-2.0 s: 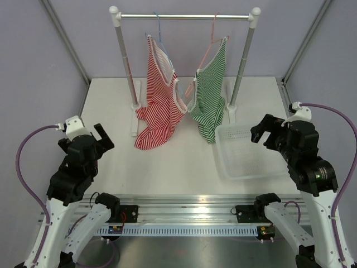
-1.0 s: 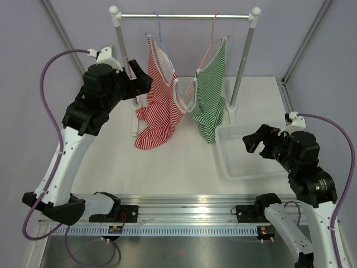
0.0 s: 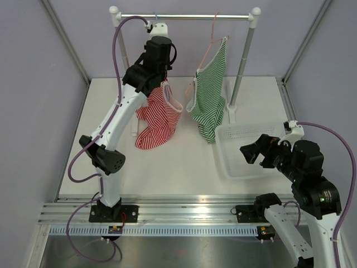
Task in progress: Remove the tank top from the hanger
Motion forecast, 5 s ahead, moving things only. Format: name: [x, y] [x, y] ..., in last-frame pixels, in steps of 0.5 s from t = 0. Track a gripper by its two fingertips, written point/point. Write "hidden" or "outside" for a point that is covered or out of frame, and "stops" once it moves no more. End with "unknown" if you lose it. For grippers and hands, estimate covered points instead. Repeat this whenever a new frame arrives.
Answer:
red striped tank top: [158, 104] [155, 103] [151, 92] [148, 128] [148, 152] [149, 152] [149, 152] [149, 151] [156, 153] [163, 159] [171, 159]
blue wire hanger: [161, 60] [153, 60] [142, 55] [140, 113] [145, 151] [145, 151] [145, 151] [145, 152] [152, 138] [155, 104] [141, 92]
robot's left gripper: [157, 59]/[162, 58] [153, 57]/[154, 57] [142, 48]/[142, 48] [131, 109]/[131, 109] [141, 153]/[141, 153] [142, 152]/[142, 152] [142, 153]/[142, 153] [140, 153]/[140, 153] [141, 153]/[141, 153] [159, 116]/[159, 116] [136, 108]/[136, 108]
robot's right gripper: [242, 147]/[260, 149] [240, 148]/[258, 150] [238, 146]/[255, 147] [214, 130]/[222, 128] [173, 141]/[184, 138] [170, 138]/[170, 138] [166, 134]/[177, 131] [178, 129]/[178, 129] [190, 124]/[190, 124] [178, 133]/[178, 133] [170, 157]/[180, 149]

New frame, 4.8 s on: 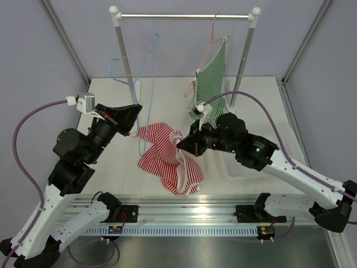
red striped tank top: [171, 159] [171, 159] [171, 160] [171, 160] [171, 160] [169, 160] [179, 162] [217, 148] [255, 140] [258, 151] [255, 155]
blue wire hanger: [142, 91] [140, 94] [140, 65] [151, 56] [154, 55] stops
robot's left gripper: [141, 105]/[141, 105] [138, 103]/[138, 103] [143, 62]/[143, 62] [151, 55]/[151, 55] [134, 63]/[155, 59] [102, 108]/[125, 104] [95, 131]/[118, 126] [94, 133]/[116, 128] [93, 133]/[116, 128] [98, 122]/[120, 117] [143, 99]/[164, 100]
robot's right gripper: [178, 144]/[178, 144] [176, 153]/[192, 143] [192, 157]/[207, 147] [184, 167]/[199, 156] [174, 162]/[190, 152] [163, 161]/[178, 151] [174, 156]/[174, 156] [212, 129]/[212, 129] [267, 119]/[267, 119] [252, 133]/[272, 142] [235, 128]/[257, 130]

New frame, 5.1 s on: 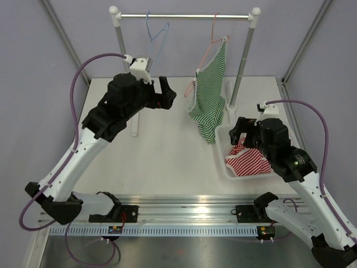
green striped tank top: [209, 95] [209, 95] [209, 95] [208, 95] [205, 87] [185, 105] [172, 137] [169, 150] [170, 150] [171, 148] [171, 146]
pink wire hanger: [208, 59] [208, 59] [207, 59] [207, 59] [197, 50] [177, 70] [160, 113] [157, 133] [156, 137] stops
robot's left gripper: [154, 90]/[175, 93] [181, 63]/[202, 70] [197, 52]/[211, 57] [205, 56]/[205, 56] [196, 47]/[196, 47] [175, 61]/[175, 61] [152, 114]/[152, 114] [155, 133]/[155, 133] [154, 132]/[154, 132] [149, 137]/[149, 137] [150, 137]/[150, 137]
robot's right gripper: [231, 132]/[252, 132] [224, 144]/[242, 141] [222, 146]/[240, 143] [221, 148]/[238, 145] [221, 148]/[238, 145] [220, 139]/[237, 136] [199, 118]/[213, 116] [180, 117]/[191, 116] [184, 119]/[185, 119] [191, 114]/[192, 114] [189, 109]/[190, 109]

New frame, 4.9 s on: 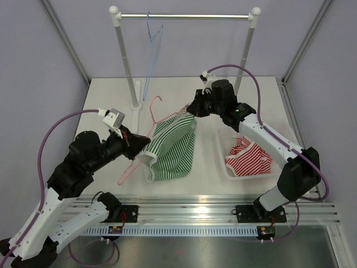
green striped tank top: [171, 146] [172, 146] [176, 147] [175, 153] [174, 168] [180, 170] [180, 170] [180, 170] [180, 170] [180, 170] [187, 163]
pink wire hanger: [153, 140] [158, 127] [178, 100] [190, 71] [173, 70] [161, 96] [162, 64] [163, 51] [164, 56] stops
robot's left gripper: [149, 139]/[150, 139] [152, 131]/[152, 131] [166, 109]/[166, 109] [179, 85]/[179, 85] [166, 80]/[166, 80] [158, 97]/[158, 97] [162, 61]/[162, 61] [161, 49]/[162, 49] [149, 52]/[169, 47] [107, 82]/[130, 79] [93, 119]/[117, 116]
robot's right gripper: [189, 109]/[190, 109] [196, 109]/[197, 109] [187, 119]/[187, 119] [186, 142]/[186, 142] [187, 159]/[201, 155] [190, 140]/[206, 135] [194, 144]/[210, 138] [184, 154]/[197, 149] [176, 156]/[191, 149] [174, 158]/[188, 148] [183, 156]/[183, 156]

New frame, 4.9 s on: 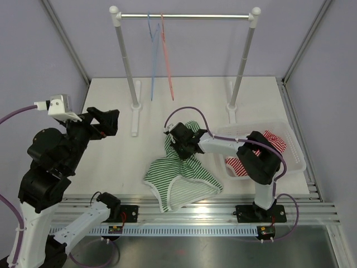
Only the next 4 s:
green striped tank top: [181, 170] [213, 133] [258, 120] [242, 143] [239, 149] stops
robot's left gripper: [94, 112]/[117, 110] [93, 137]/[117, 134] [92, 136]/[115, 133] [92, 136]/[116, 133] [91, 137]/[114, 133] [89, 137]/[112, 132] [77, 137]/[101, 129] [76, 139]/[101, 133] [79, 139]/[103, 133]
robot's right gripper: [182, 157]/[182, 156] [199, 123]/[199, 123] [267, 106]/[267, 106] [244, 142]/[244, 142] [236, 154]/[236, 154] [233, 130]/[254, 136] [255, 129]/[280, 131] [259, 137]/[284, 138] [256, 138]/[281, 139]

